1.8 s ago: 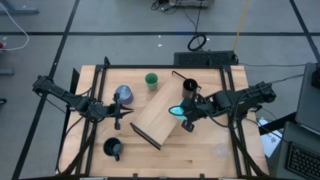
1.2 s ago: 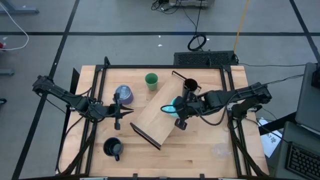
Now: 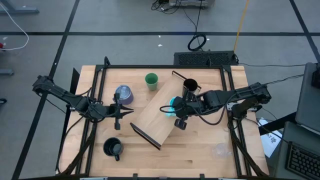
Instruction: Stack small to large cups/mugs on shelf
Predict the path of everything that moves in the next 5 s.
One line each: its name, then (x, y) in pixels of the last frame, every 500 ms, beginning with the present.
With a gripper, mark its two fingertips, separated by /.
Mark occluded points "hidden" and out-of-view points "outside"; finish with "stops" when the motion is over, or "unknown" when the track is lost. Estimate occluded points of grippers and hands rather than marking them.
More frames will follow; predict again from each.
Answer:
robot's right gripper: (174, 112)/(175, 109) (174, 112)/(176, 108) (180, 118)/(182, 114) (188, 125)/(190, 120) (201, 136)/(203, 132) (208, 148)/(210, 144) (218, 155)/(221, 151) (222, 158)/(225, 153) (226, 158)/(228, 151) (231, 158)/(232, 151) (229, 156)/(230, 150)

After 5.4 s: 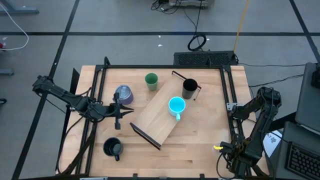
clear plastic cup: (221, 150) (221, 150) (219, 152) (213, 154) (203, 153) (191, 149) (182, 144) (174, 135) (168, 125) (165, 125) (165, 127)
robot's left gripper: (134, 110)/(134, 111) (134, 110)/(134, 111) (134, 110)/(134, 111) (134, 110)/(134, 111) (134, 110)/(134, 111) (134, 110)/(134, 111) (134, 110)/(134, 111) (134, 110)/(134, 111) (134, 110)/(134, 111) (136, 112)/(136, 113) (145, 119)/(145, 120)
robot's right gripper: (231, 156)/(233, 150) (230, 155)/(231, 151) (230, 155)/(230, 154) (225, 161)/(225, 161) (213, 160)/(213, 160) (199, 154)/(199, 153) (191, 150)/(191, 149) (183, 140)/(183, 139) (176, 130)/(176, 130) stops

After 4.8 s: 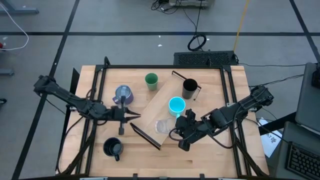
robot's left gripper: (141, 115)/(141, 117) (151, 123)/(151, 124) (156, 123)/(155, 126) (159, 122)/(158, 129) (158, 121)/(158, 128) (158, 121)/(157, 128) (157, 121)/(156, 128) (156, 120)/(156, 127) (154, 117)/(153, 124) (148, 111)/(148, 119) (147, 108)/(147, 115)
robot's right gripper: (174, 131)/(174, 131) (175, 131)/(175, 130) (175, 131)/(175, 130) (175, 131)/(176, 130) (175, 131)/(175, 130) (175, 131)/(175, 130) (172, 129)/(172, 126) (170, 130)/(171, 125) (172, 129)/(173, 122) (178, 131)/(179, 123) (184, 137)/(184, 133)

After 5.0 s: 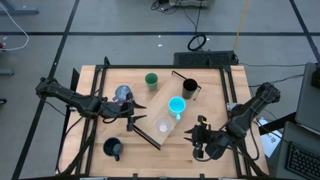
robot's left gripper: (147, 108)/(147, 115) (146, 107)/(147, 114) (146, 107)/(147, 114) (145, 102)/(146, 109) (134, 95)/(136, 102) (125, 104)/(127, 110) (134, 92)/(134, 98) (144, 82)/(144, 88) (150, 79)/(148, 86) (149, 79)/(147, 85) (148, 82)/(147, 84)
robot's right gripper: (184, 137)/(184, 133) (176, 133)/(176, 133) (175, 130)/(175, 130) (185, 131)/(185, 131) (189, 131)/(189, 131) stops

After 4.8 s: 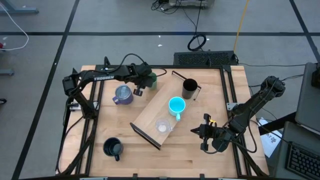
green cup: (151, 81) (152, 76) (153, 70) (158, 67) (164, 69) (169, 74) (171, 79) (172, 81) (173, 82) stops
robot's left gripper: (148, 82)/(147, 84) (148, 83)/(148, 84) (147, 78)/(147, 78) (151, 74)/(151, 74) (158, 75)/(158, 75) (162, 78)/(162, 78) (164, 83)/(164, 83) (165, 85)/(164, 85) (167, 84)/(166, 86) (170, 83)/(168, 85) (172, 80)/(169, 85)

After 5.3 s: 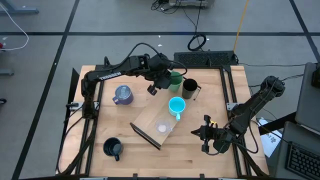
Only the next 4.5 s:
robot's left gripper: (172, 80)/(168, 85) (168, 82)/(165, 87) (154, 84)/(152, 90) (146, 89)/(144, 95) (137, 95)/(136, 101) (126, 86)/(127, 92) (116, 80)/(119, 85) (115, 84)/(118, 88) (114, 89)/(117, 93) (113, 96)/(115, 100)

